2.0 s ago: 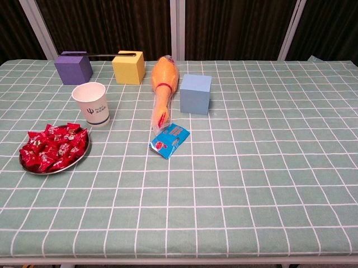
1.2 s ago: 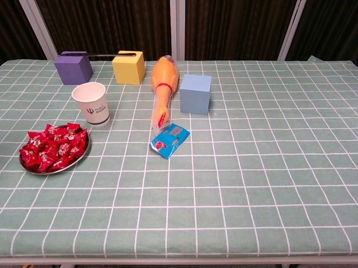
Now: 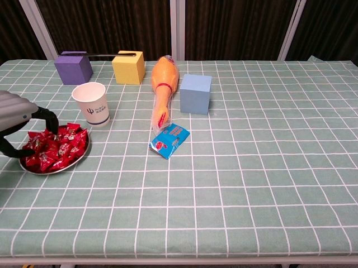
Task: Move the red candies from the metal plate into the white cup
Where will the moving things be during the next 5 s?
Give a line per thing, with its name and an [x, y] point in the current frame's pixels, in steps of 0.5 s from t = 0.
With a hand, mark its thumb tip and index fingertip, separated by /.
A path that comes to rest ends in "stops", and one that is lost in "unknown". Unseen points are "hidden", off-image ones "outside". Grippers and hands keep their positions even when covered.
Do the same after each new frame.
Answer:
red wrapped candy: [38, 140] [35, 139] [41, 112] [86, 97] hidden hidden hidden hidden hidden hidden hidden
red wrapped candy: [51, 151] [51, 151] [51, 151] [51, 151] [51, 151] [51, 151] [51, 151] [49, 151] [49, 151] [62, 126] [84, 74]
left robot hand: [35, 151]/[56, 134] [38, 149]/[43, 142] [48, 119]/[50, 117] [87, 92]/[95, 89] [73, 89]/[93, 69] [42, 141]/[64, 119] [44, 160]/[62, 144] [47, 159]/[60, 146] [50, 159]/[56, 147] [65, 132]/[67, 122] [90, 80]/[91, 73]

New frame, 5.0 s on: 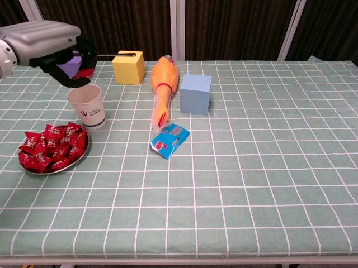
round metal plate: [55, 150] [55, 150] [55, 150] [55, 150] [54, 150] [53, 152] [51, 157] stops
red wrapped candy: [84, 74] [88, 103] stops
red wrapped candy: [30, 142] [30, 142] [30, 142] [30, 142] [32, 142] [33, 142] [37, 127] [56, 80] [79, 79] hidden hidden
left robot hand: [90, 80]/[91, 73] [82, 85]/[96, 80] [26, 106]/[45, 87] [25, 146]/[44, 128] [29, 151]/[41, 138] [34, 151]/[38, 141] [42, 135]/[43, 129] [63, 88]/[63, 83] [82, 87]/[86, 86] [71, 89]/[88, 76] [46, 134]/[65, 118]

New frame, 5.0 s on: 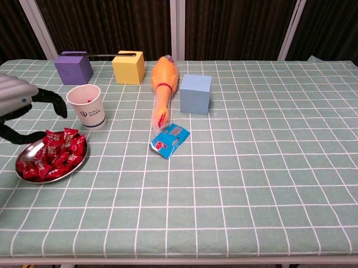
red wrapped candy: [53, 150] [53, 150] [52, 150] [51, 150] [53, 135] [66, 87] [78, 90] [86, 103] stops
red wrapped candy: [54, 138] [51, 138] [44, 140] [43, 140] [43, 140] [43, 140] stops
left robot hand: [46, 134]/[65, 118] [47, 153]/[64, 139] [48, 156]/[60, 144] [50, 156]/[58, 148] [53, 140]/[58, 135] [67, 91]/[71, 86] [73, 89]/[81, 82] [56, 95]/[75, 77] [34, 139]/[53, 124] [32, 155]/[46, 143] [35, 159]/[46, 148]

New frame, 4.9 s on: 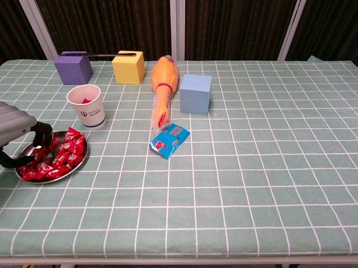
red wrapped candy: [37, 154] [37, 155] [37, 156] [39, 155] [48, 108] [70, 91] [81, 103] stops
left robot hand: [34, 159]/[46, 147] [36, 160]/[47, 149] [39, 162]/[45, 152] [41, 160]/[43, 153] [52, 112]/[50, 107] [74, 95]/[74, 90] [74, 92]/[90, 73] [37, 116]/[50, 101] [41, 141]/[53, 128] [45, 146]/[55, 135] [45, 147]/[55, 137]

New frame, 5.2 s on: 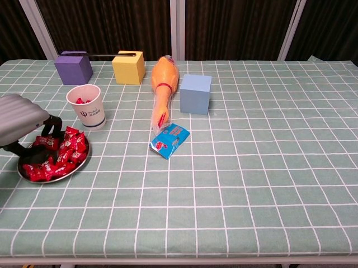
red wrapped candy: [46, 143] [46, 145] [44, 139] [74, 74] [92, 98] [89, 102] stops
red wrapped candy: [80, 142] [80, 142] [80, 142] [80, 142] [80, 142] [80, 142] [80, 142] [80, 144] [77, 146] [69, 151] [67, 151]
left robot hand: [45, 148]/[55, 137] [48, 154]/[57, 142] [46, 145]/[54, 137] [78, 80]/[83, 72] [84, 89]/[98, 77] [51, 98]/[60, 87] [58, 148]/[74, 132] [65, 152]/[82, 137] [63, 154]/[77, 141] [54, 160]/[71, 145] [52, 160]/[71, 147]

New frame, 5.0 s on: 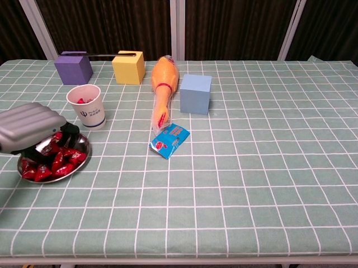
red wrapped candy: [67, 151] [64, 145] [69, 100] [79, 89] [82, 102] stops
left robot hand: [52, 160]/[71, 147] [59, 147]/[67, 140] [65, 104]/[71, 97] [71, 88]/[80, 81] [50, 98]/[69, 78] [42, 140]/[61, 121] [46, 157]/[63, 140] [48, 158]/[63, 143] [51, 159]/[62, 146] [53, 160]/[60, 149] [53, 160]/[59, 150]

